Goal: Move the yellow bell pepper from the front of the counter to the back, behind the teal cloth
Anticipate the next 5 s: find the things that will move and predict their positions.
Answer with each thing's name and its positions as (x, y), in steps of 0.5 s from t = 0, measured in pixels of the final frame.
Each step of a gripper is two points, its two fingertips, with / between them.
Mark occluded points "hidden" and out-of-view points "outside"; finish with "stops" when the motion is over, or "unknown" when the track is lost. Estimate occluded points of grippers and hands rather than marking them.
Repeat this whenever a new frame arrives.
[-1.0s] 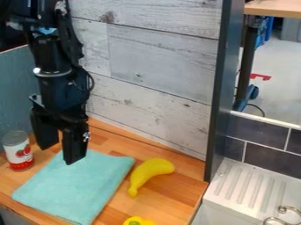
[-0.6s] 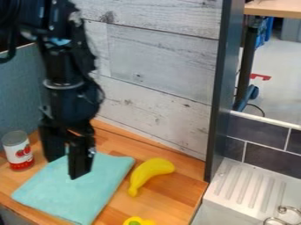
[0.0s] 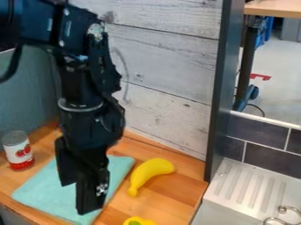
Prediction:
yellow bell pepper: (139, 223) (139, 223) (139, 223) (137, 223) (135, 223) (126, 201) (113, 162) (101, 128) (91, 112) (84, 120) (78, 129)
black robot gripper: (70, 182)/(89, 210) (101, 205)/(121, 223) (125, 212)/(147, 223) (131, 217)/(147, 223) (132, 223)/(139, 223) (123, 193)/(128, 195) (108, 140)/(113, 145) (97, 111)/(101, 115) (89, 97)/(92, 100) (83, 105)/(87, 108) (77, 114)/(81, 116)

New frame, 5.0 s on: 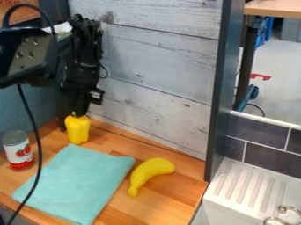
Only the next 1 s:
black robot gripper: (77, 114)/(81, 116) (70, 116)/(80, 118) (56, 113)/(76, 116)

